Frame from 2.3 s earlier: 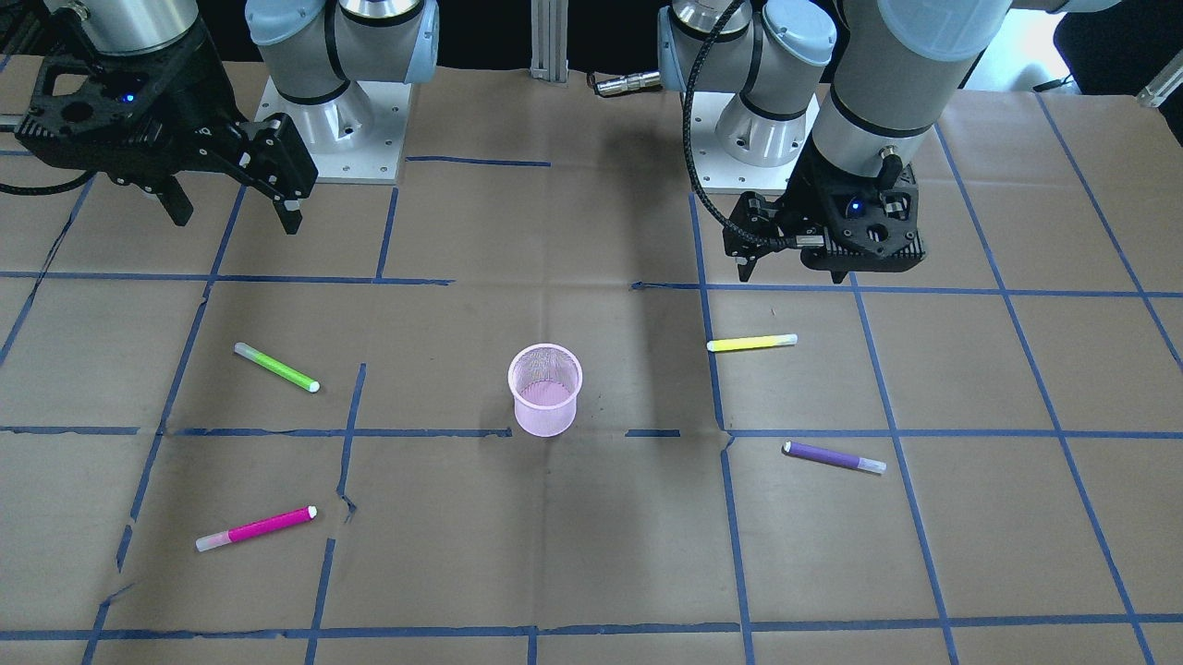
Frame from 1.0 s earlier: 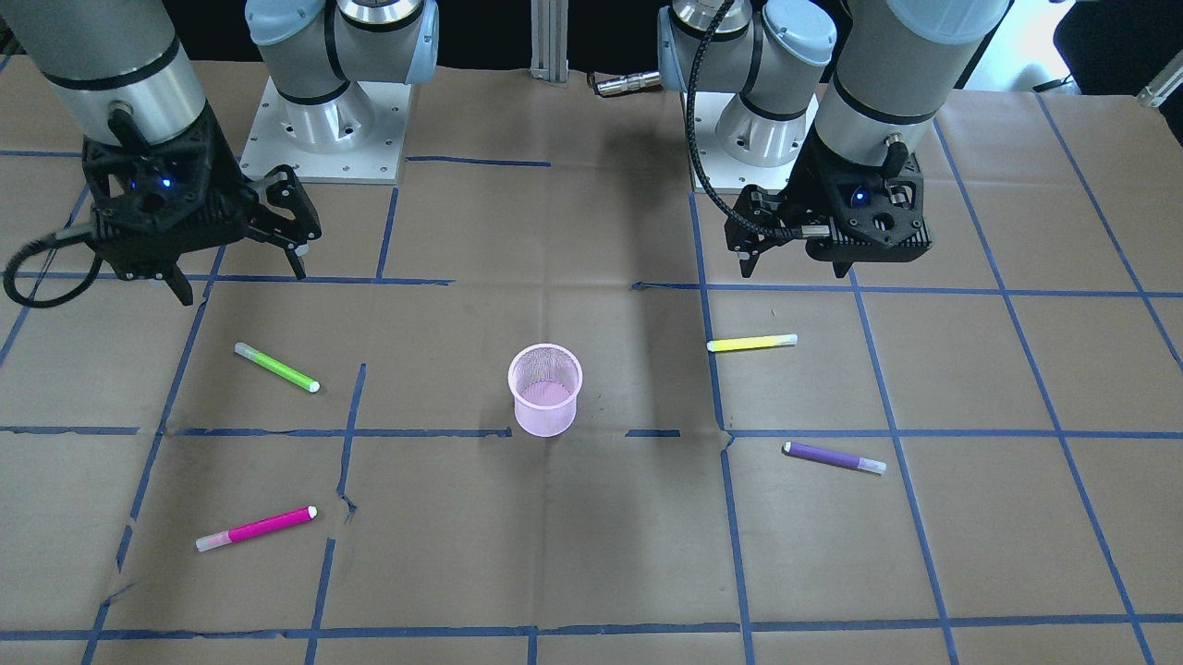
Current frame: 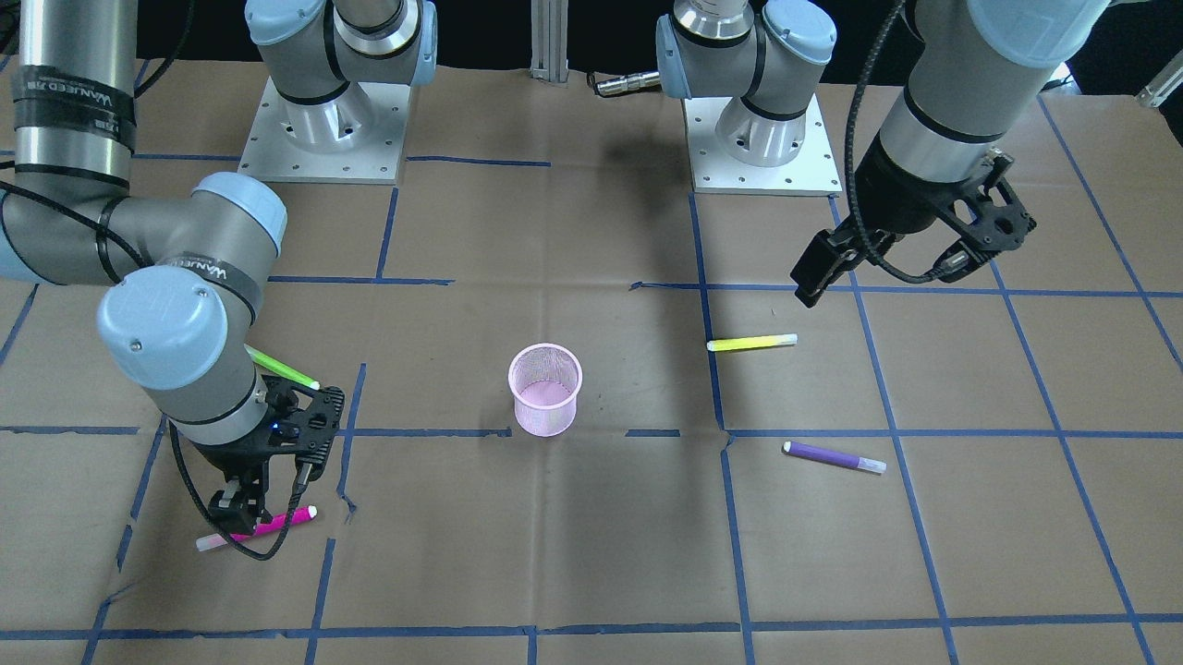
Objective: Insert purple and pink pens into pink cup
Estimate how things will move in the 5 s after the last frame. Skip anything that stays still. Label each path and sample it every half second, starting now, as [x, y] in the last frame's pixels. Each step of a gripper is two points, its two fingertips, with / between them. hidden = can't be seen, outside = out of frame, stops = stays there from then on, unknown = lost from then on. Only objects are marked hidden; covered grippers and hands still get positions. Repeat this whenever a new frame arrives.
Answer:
robot's left gripper: [864, 263]/[805, 301] [889, 259]/[868, 320] [903, 271]/[907, 339] [891, 310]/[894, 380] [874, 390]/[881, 460] [836, 427]/[847, 493] [826, 425]/[837, 487] [821, 419]/[831, 479] [825, 425]/[835, 481] [828, 434]/[837, 481] [830, 445]/[835, 473]
robot's right gripper: [291, 442]/[265, 515] [287, 469]/[286, 540] [291, 477]/[299, 541] [291, 490]/[298, 547] [293, 497]/[299, 551] [295, 510]/[298, 541] stops

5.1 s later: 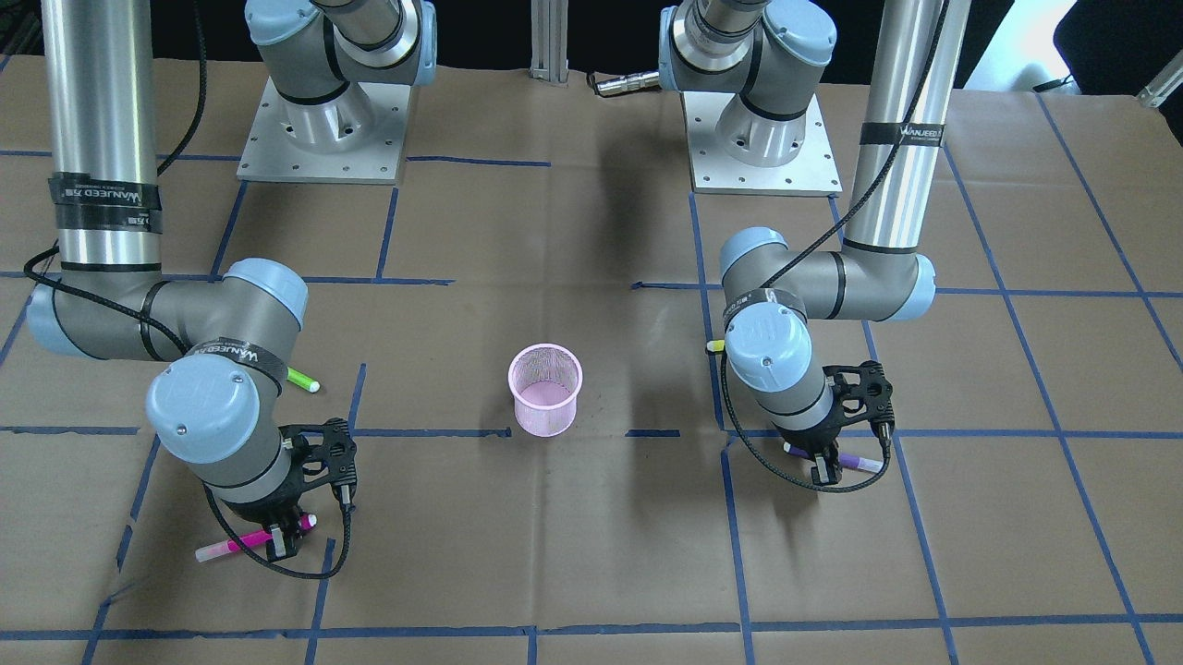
pink pen: [257, 538] [247, 539] [303, 497] [406, 444] [520, 395] [571, 363] [572, 350] [565, 358] [558, 372] [551, 386] [549, 389]
purple pen: [834, 458] [832, 458] [846, 451] [856, 423] [856, 366] [844, 302] [826, 284] [821, 281] stops
robot's left gripper: [830, 446]/[835, 471] [830, 453]/[832, 464] [835, 451]/[837, 463] [853, 424]/[855, 436] [848, 359]/[851, 372] [835, 289]/[837, 302] [819, 276]/[822, 290] stops
robot's right gripper: [296, 515]/[298, 536] [289, 520]/[290, 533] [313, 493]/[312, 506] [441, 424]/[438, 438] [580, 360]/[578, 374] [602, 335]/[601, 346] [599, 327]/[598, 338] [595, 333]/[594, 344] [591, 348]/[590, 359] [587, 355]/[585, 373] [577, 351]/[566, 398]

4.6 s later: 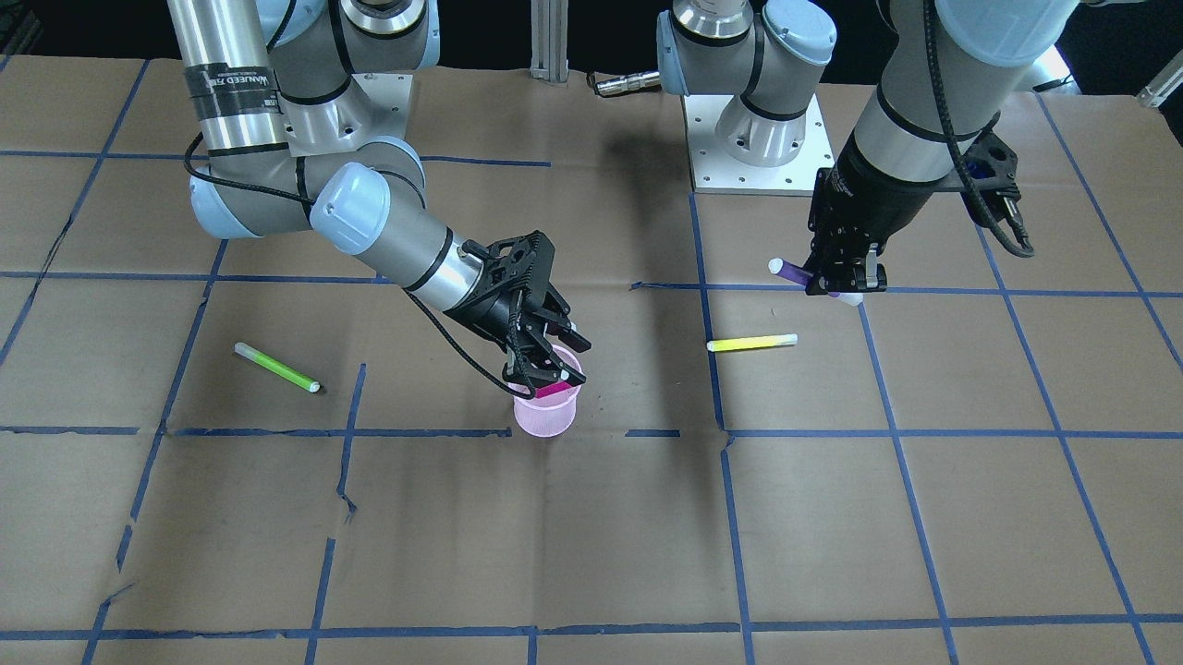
purple pen: [815, 281] [813, 281] [811, 281] [804, 283] [771, 289] [696, 297] [621, 306] [557, 313] [528, 319] [521, 328] [530, 340]
robot's left gripper: [810, 278]/[814, 292] [809, 277]/[813, 291] [806, 277]/[810, 291] [799, 280]/[803, 294] [771, 285]/[775, 299] [699, 294]/[702, 308] [602, 298]/[604, 311] [512, 313]/[513, 326] [509, 311]/[508, 323] [524, 326]/[524, 337] [535, 338]/[535, 349]
robot's right gripper: [587, 352]/[583, 379] [569, 353]/[554, 407] [513, 318]/[482, 384] [382, 262]/[317, 328] [285, 229]/[190, 268] [256, 213]/[156, 227] [257, 207]/[164, 199] [313, 230]/[225, 213] [318, 217]/[230, 199] [310, 208]/[220, 188] [311, 208]/[221, 188]

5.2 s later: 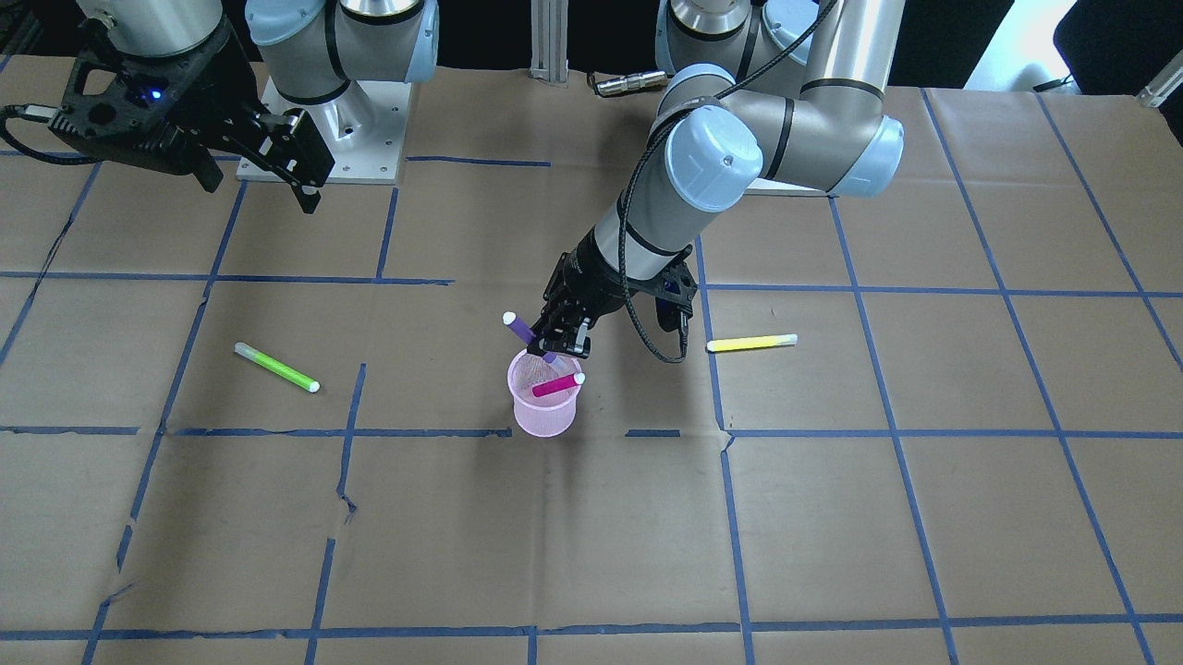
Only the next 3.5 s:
purple pen: [534, 345] [535, 362] [536, 378] stops
robot's left gripper: [535, 341]/[534, 352] [534, 348]/[533, 359] [535, 340]/[535, 375] [574, 334]/[572, 392] [658, 339]/[629, 384] [730, 334]/[673, 369] [804, 263]/[729, 279] [842, 214]/[760, 211]

